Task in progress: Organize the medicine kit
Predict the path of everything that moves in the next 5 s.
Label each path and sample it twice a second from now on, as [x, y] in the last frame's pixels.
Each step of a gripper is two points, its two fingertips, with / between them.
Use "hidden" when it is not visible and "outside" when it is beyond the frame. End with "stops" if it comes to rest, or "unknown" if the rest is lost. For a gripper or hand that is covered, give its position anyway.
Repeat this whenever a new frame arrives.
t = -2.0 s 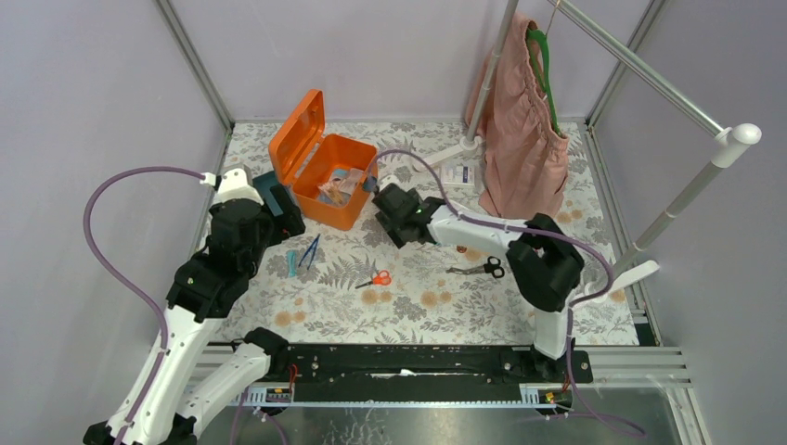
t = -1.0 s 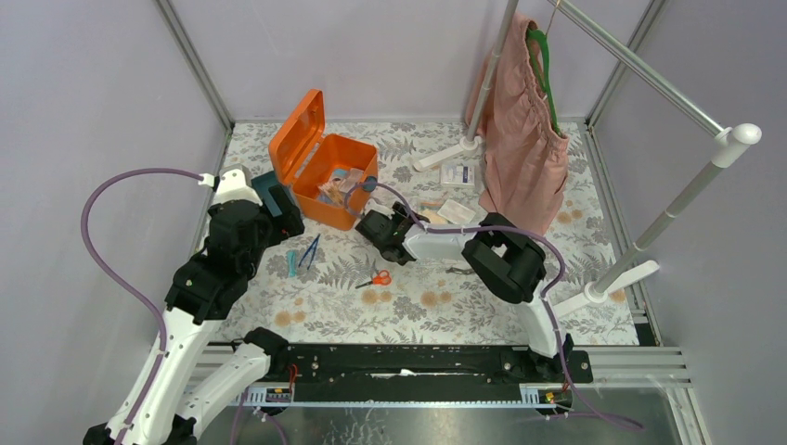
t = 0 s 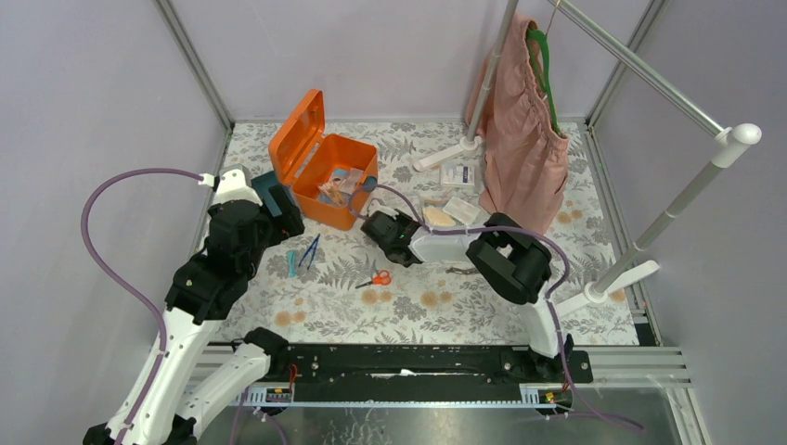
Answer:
clear packet with beige contents: [438, 215] hidden hidden [330, 162] [331, 177] [332, 187] stops
robot's right gripper: [426, 224]/[426, 224] [408, 187]/[408, 187] [373, 152]/[373, 152] [330, 171]/[331, 170] [368, 159]/[378, 156] [433, 202]/[454, 194] [438, 223]/[457, 208] [440, 224]/[454, 206] [444, 213]/[452, 203] [447, 207]/[447, 207] [440, 179]/[440, 179]

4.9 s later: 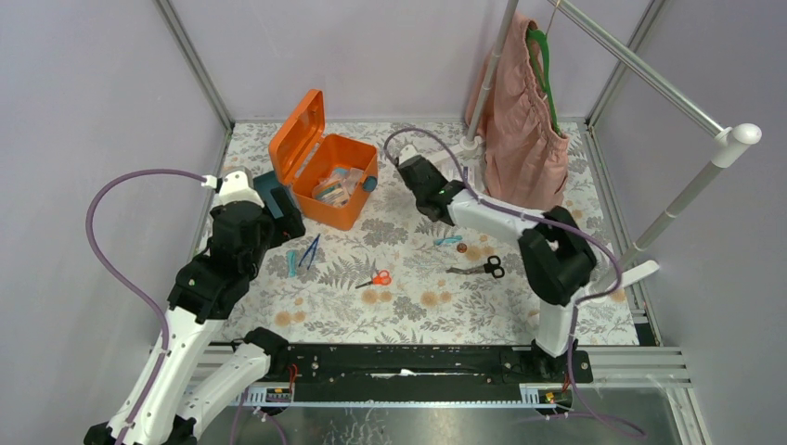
white gauze packet: hidden [396, 170] [352, 164] [340, 177] stops
white packet with blue label: [457, 176] hidden hidden hidden hidden hidden hidden [457, 176] [446, 194] [431, 219] [425, 231]
robot's left gripper: [259, 223]/[298, 211] [258, 224]/[297, 211] [258, 225]/[297, 213] [258, 227]/[296, 214] [281, 223]/[317, 214] [283, 222]/[319, 212] [276, 224]/[312, 214] [273, 226]/[310, 215] [274, 226]/[311, 215] [275, 226]/[311, 215] [302, 219]/[338, 217]
robot's right gripper: [444, 185]/[444, 185] [407, 167]/[407, 167] [350, 146]/[350, 146] [346, 150]/[354, 149] [434, 178]/[457, 173] [449, 193]/[479, 190] [443, 167]/[474, 167] [442, 167]/[472, 165] [443, 181]/[472, 178] [418, 233]/[441, 215] [436, 205]/[469, 200]

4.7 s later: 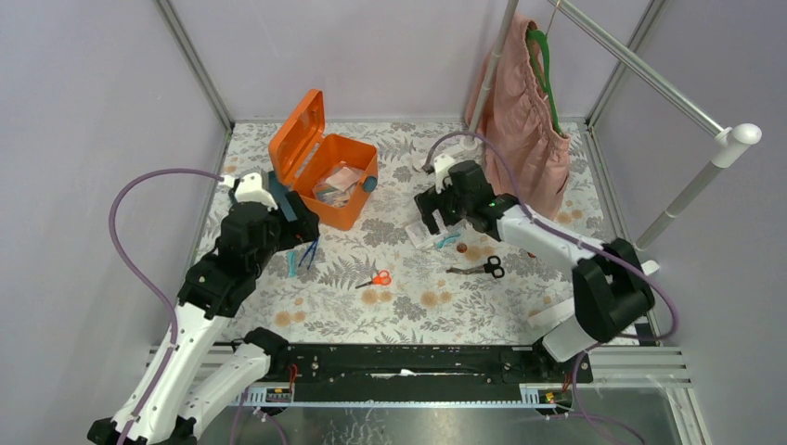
robot's left gripper: [281, 225]/[318, 216] [325, 220]/[360, 224] [355, 201]/[389, 214] [396, 209]/[419, 232] [414, 215]/[431, 243] [418, 214]/[433, 242] [419, 220]/[432, 244] [422, 221]/[431, 238] [407, 172]/[422, 189] [334, 140]/[357, 149] [308, 141]/[330, 147]
robot's right gripper: [424, 220]/[451, 202] [452, 222]/[485, 225] [455, 226]/[487, 234] [470, 242]/[501, 253] [470, 245]/[502, 255] [467, 249]/[499, 258] [467, 251]/[499, 260] stops

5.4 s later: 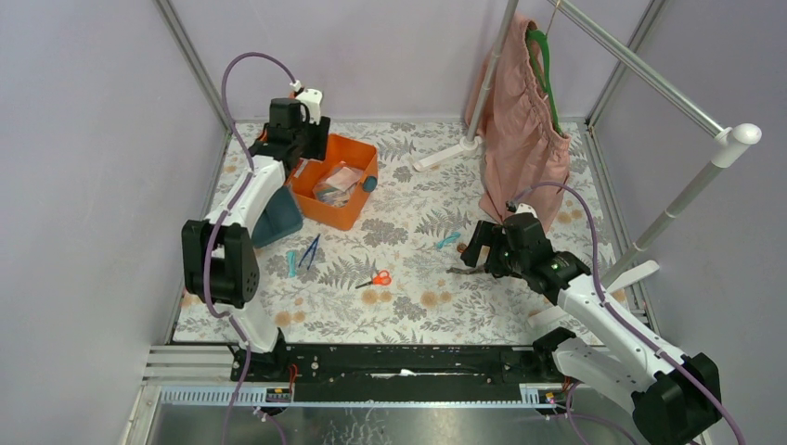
white packet with blue label: [303, 166] hidden [352, 161] [349, 172] [346, 177] stops
robot's left gripper: [301, 140]/[324, 145] [323, 143]/[346, 150] [329, 162]/[352, 168] [325, 166]/[353, 173] [296, 145]/[332, 141] [279, 205]/[315, 196] [268, 213]/[304, 201] [235, 226]/[262, 204] [252, 222]/[270, 209] [259, 225]/[272, 216] [265, 223]/[265, 223]
robot's right gripper: [462, 255]/[493, 263] [462, 255]/[493, 263] [462, 255]/[493, 263] [462, 255]/[493, 263] [481, 236]/[516, 245] [486, 244]/[516, 264] [475, 247]/[501, 272] [466, 249]/[493, 271] [461, 257]/[488, 274] stops

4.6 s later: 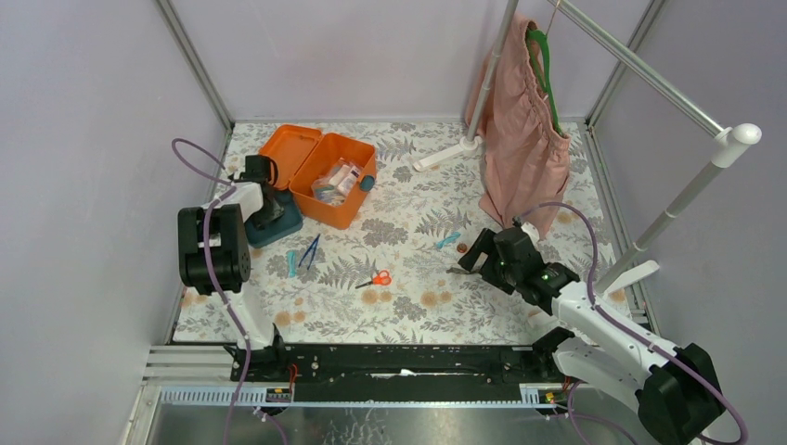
teal divided tray: [266, 210] [261, 215] [207, 220] [278, 213] [364, 204] [412, 205] [406, 217] stops
robot's left gripper: [260, 226]/[271, 219] [262, 224]/[262, 224] [220, 224]/[220, 224] [290, 198]/[290, 198] [396, 222]/[396, 222] [399, 215]/[399, 215] [401, 229]/[401, 229] [401, 236]/[402, 237] [395, 229]/[411, 232] [323, 194]/[347, 192] [282, 223]/[315, 217]
robot's right gripper: [460, 261]/[487, 277] [462, 259]/[489, 275] [463, 261]/[490, 277] [466, 255]/[495, 268] [472, 252]/[503, 263] [473, 253]/[503, 265] [469, 257]/[499, 268] [466, 257]/[496, 268] [466, 257]/[496, 270] [456, 239]/[482, 248] [446, 237]/[463, 242]

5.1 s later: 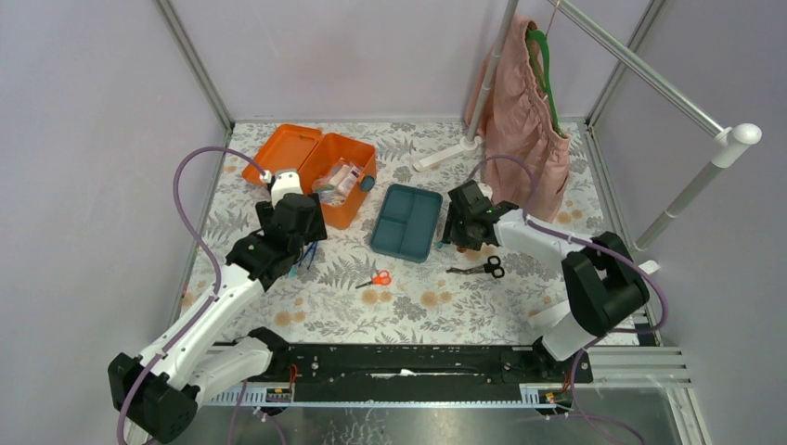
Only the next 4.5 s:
small light-blue sachet: [448, 240] [448, 241] [448, 242] [432, 229] [412, 211] [397, 204] stops
robot's left gripper: [282, 227]/[315, 221] [281, 227]/[314, 221] [281, 227]/[315, 221] [282, 227]/[315, 222] [281, 230]/[314, 224] [281, 234]/[315, 227] [291, 243]/[323, 234] [303, 244]/[334, 236] stops
robot's right gripper: [445, 241]/[461, 245] [437, 238]/[452, 242] [443, 239]/[450, 240] [449, 237]/[452, 237] [414, 196]/[417, 196] [392, 201]/[399, 202] [415, 209]/[427, 209] [464, 256]/[486, 260] [463, 262]/[485, 275] [465, 259]/[485, 270]

